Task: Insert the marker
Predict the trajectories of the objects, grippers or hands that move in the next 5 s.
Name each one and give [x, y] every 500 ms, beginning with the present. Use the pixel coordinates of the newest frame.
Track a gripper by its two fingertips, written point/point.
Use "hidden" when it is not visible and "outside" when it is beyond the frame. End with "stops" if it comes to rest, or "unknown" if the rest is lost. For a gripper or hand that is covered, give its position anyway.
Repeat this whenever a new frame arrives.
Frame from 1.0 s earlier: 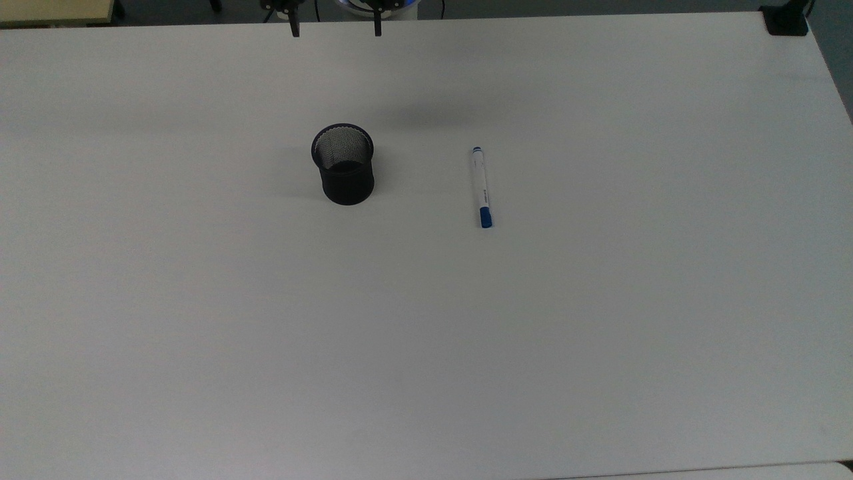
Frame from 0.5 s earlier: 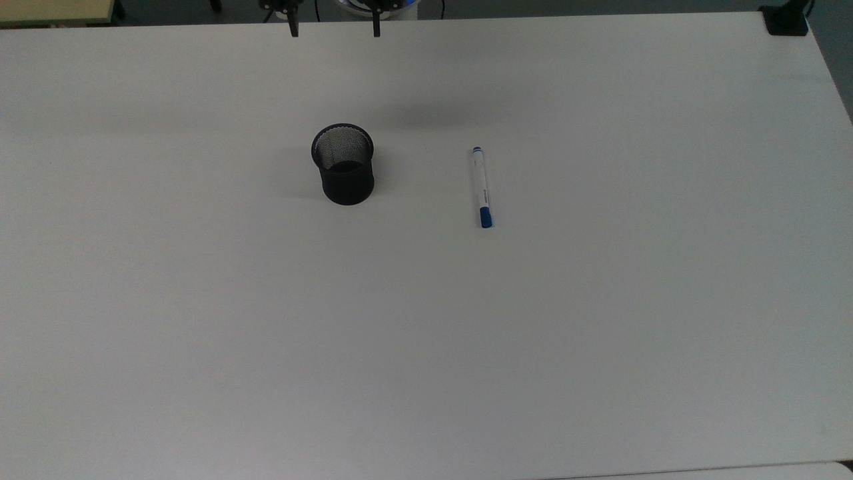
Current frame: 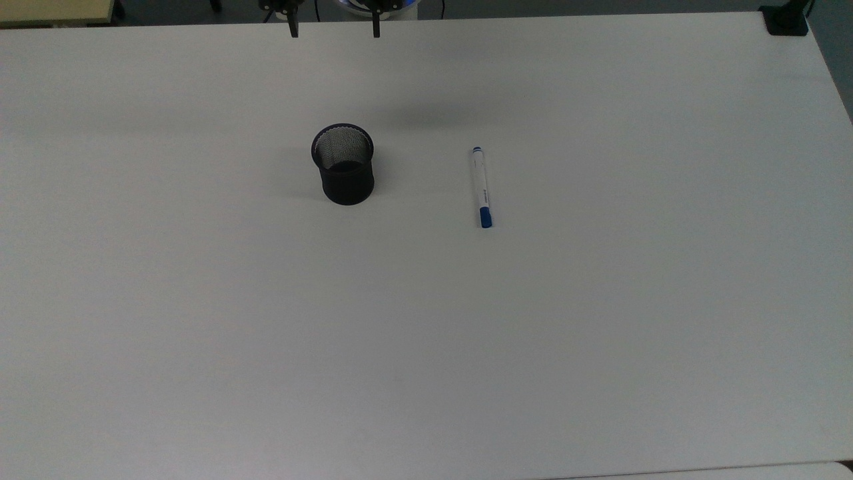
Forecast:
white marker with blue cap: [482, 188] [482, 188] [482, 188] [482, 188] [482, 188] [482, 188] [480, 189] [474, 191] [403, 167] [338, 147] [326, 150]
gripper: [300, 32]/[373, 33] [301, 36]/[374, 36] [313, 47]/[385, 46] [395, 92]/[461, 85] [442, 155]/[502, 152] [461, 193]/[506, 193] [483, 213]/[495, 213] [479, 217]/[489, 217] [404, 189]/[415, 190] [319, 141]/[330, 144] [313, 156]/[324, 158]

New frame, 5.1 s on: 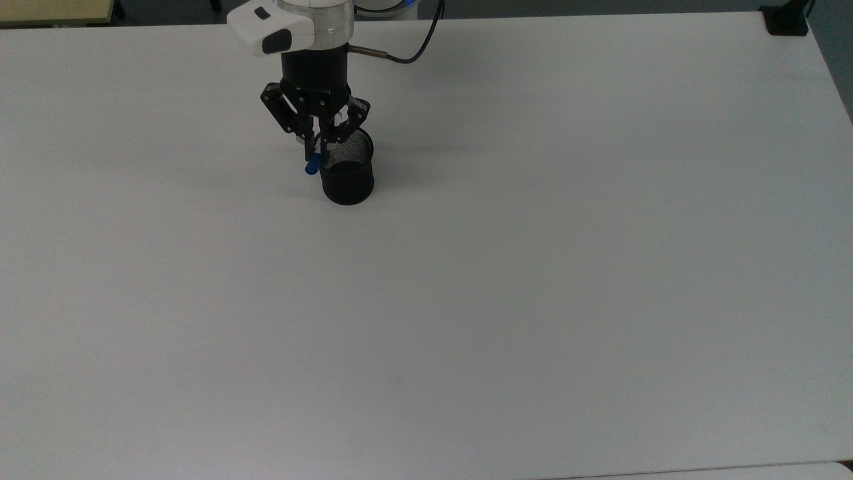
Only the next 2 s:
white marker with blue cap: [327, 152] [344, 164] stops
gripper: [313, 159]/[324, 161] [304, 164]/[342, 171] [333, 151]/[398, 160] [326, 79]/[396, 89] [291, 42]/[365, 47]

